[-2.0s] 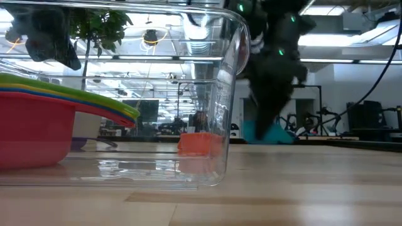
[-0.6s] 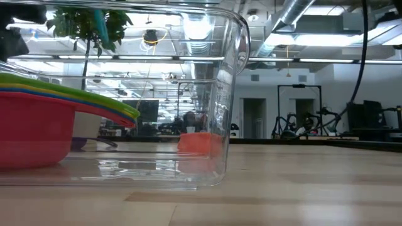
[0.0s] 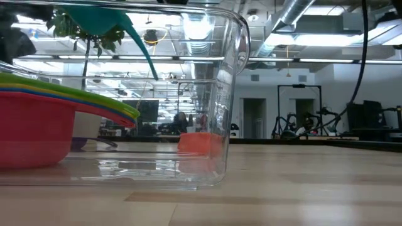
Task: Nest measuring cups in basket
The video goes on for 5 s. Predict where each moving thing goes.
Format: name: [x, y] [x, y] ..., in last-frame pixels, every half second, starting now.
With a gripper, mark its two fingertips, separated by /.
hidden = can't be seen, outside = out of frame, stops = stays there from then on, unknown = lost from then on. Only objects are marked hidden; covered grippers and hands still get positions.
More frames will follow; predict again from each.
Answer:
teal measuring cup: [106, 24] [82, 35] [58, 46] [51, 48] [44, 50] [50, 50] [55, 53] [55, 53] [54, 55] [53, 58] [47, 80]
clear plastic basket: [117, 97] [117, 97] [117, 97] [118, 97] [126, 97] stops
robot's left gripper: [6, 74]/[6, 74] outside outside outside outside outside outside outside outside outside outside
robot's right gripper: outside [8, 5]/[9, 6] outside outside outside outside outside/[0, 24] outside outside/[7, 28] outside/[11, 34] outside/[23, 43]

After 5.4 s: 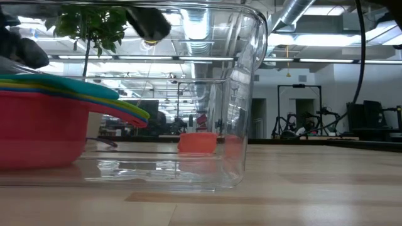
teal measuring cup: [43, 97] [43, 97] [44, 96] [50, 99] [51, 98] [50, 97] [51, 97] stops
clear plastic basket: [126, 97] [126, 97] [129, 96] [129, 96] [129, 96] [129, 96] [131, 96] [133, 96] stops
robot's right gripper: outside [7, 21]/[18, 29] [18, 42]/[18, 42] [70, 76]/[70, 76] [104, 97]/[106, 98] [87, 41]/[90, 44] [65, 28]/[65, 28] [82, 45]/[84, 46] [99, 55]/[100, 56] [105, 73]/[106, 73] [157, 2]/[158, 3]

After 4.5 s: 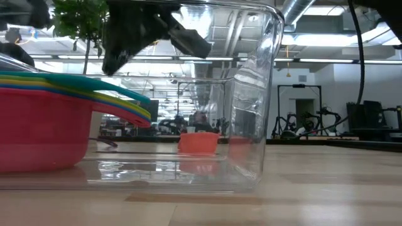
robot's left gripper: outside outside [27, 106]/[27, 106] [61, 108]/[61, 108] [98, 97]/[98, 97] [101, 95]/[101, 95] [106, 91]/[106, 91] [107, 91]/[107, 91] stops
robot's right gripper: [105, 73]/[106, 73] [157, 2]/[158, 3] [222, 44]/[222, 44] [252, 85]/[252, 85] [226, 83]/[226, 83] [213, 99]/[211, 101] [215, 118]/[207, 119] [212, 117]/[201, 115] [212, 116]/[200, 114] [203, 137]/[191, 132] [208, 153]/[196, 148]

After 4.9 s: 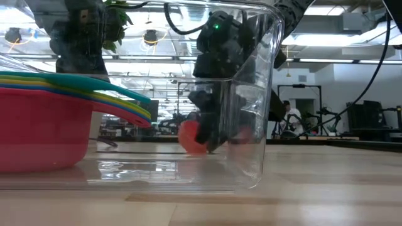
teal measuring cup: [54, 97] [54, 97] [54, 97] [54, 97] [54, 97] [53, 96] [50, 93] [48, 93] stops
orange measuring cup: [195, 137] [200, 143] [221, 85] [223, 21] hidden [59, 8] [68, 27] [66, 44] [61, 61] [56, 78] [55, 82]
robot's left gripper: [109, 90]/[109, 90] [109, 89]/[109, 89] [108, 90]/[108, 90] [46, 107]/[46, 107] [9, 95]/[9, 95] [13, 93]/[13, 93] [17, 93]/[17, 93] [16, 93]/[16, 93] [16, 93]/[16, 93] outside [55, 99]/[53, 98]
robot's right gripper: [208, 153]/[196, 149] [207, 157]/[201, 154] [216, 111]/[215, 111] outside outside outside outside/[3, 8] outside/[5, 14] outside/[18, 25] outside outside/[232, 0]

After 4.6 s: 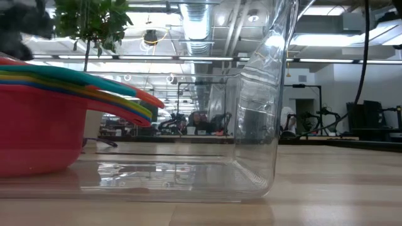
purple measuring cup: [80, 143] [80, 143] [80, 143] [81, 143] [82, 143] [87, 103] [92, 63] [97, 23] [66, 45] [59, 62] [58, 75]
robot's left gripper: [2, 97]/[2, 97] [61, 99]/[60, 97] [68, 110]/[64, 110] [74, 132]/[70, 136] [68, 153]/[65, 157] [111, 116]/[111, 116] outside [38, 14]/[38, 14] outside [12, 51]/outside [74, 60]/[64, 56]
robot's right gripper: outside outside [294, 49]/[297, 51] [295, 87]/[298, 89] [294, 88]/[297, 90] [287, 80]/[290, 83] stops

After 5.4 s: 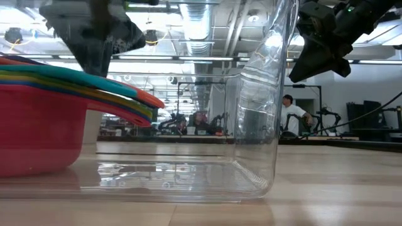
teal measuring cup: [46, 92] [69, 95] [67, 93] [66, 91] [64, 89] [64, 89] [64, 90] [63, 90] [60, 91] [72, 94] [88, 98]
orange measuring cup: [55, 82] [73, 87] [70, 83] [68, 79] [66, 77] [66, 77] [66, 78] [66, 78] [66, 79] [79, 83] [98, 89]
purple measuring cup: [58, 75] [77, 79] [75, 76] [74, 74] [73, 72] [73, 72] [73, 72] [73, 73] [74, 74] [88, 78] [106, 84]
red measuring cup: [46, 128] [44, 123] [48, 125] [52, 126] [55, 127] [55, 127] [55, 127] [55, 128] [55, 128] [63, 128] [73, 128]
blue measuring cup: [48, 114] [51, 112] [53, 112] [55, 112] [57, 112] [57, 112] [57, 112] [57, 112] [57, 113] [65, 115] [76, 117]
yellow measuring cup: [49, 107] [55, 105] [56, 105] [58, 104] [58, 104] [58, 104] [58, 104] [58, 104] [58, 105] [67, 107] [79, 110]
green measuring cup: [50, 100] [60, 100] [60, 98] [60, 97] [60, 96] [60, 96] [60, 96] [60, 96] [60, 98] [69, 101] [81, 104]
robot's left gripper: [98, 82]/[98, 82] [98, 114]/[98, 114] [99, 109]/[99, 109] [60, 54]/[60, 54] [5, 45]/[5, 45] outside [29, 69]/[29, 69] [65, 84]/[65, 84] [41, 76]/[41, 76] [61, 98]/[61, 98] [90, 104]/[90, 104]
robot's right gripper: [288, 79]/[290, 82] [288, 79]/[291, 82] [289, 80]/[291, 83] [293, 84]/[295, 86] [294, 85]/[296, 88] stops

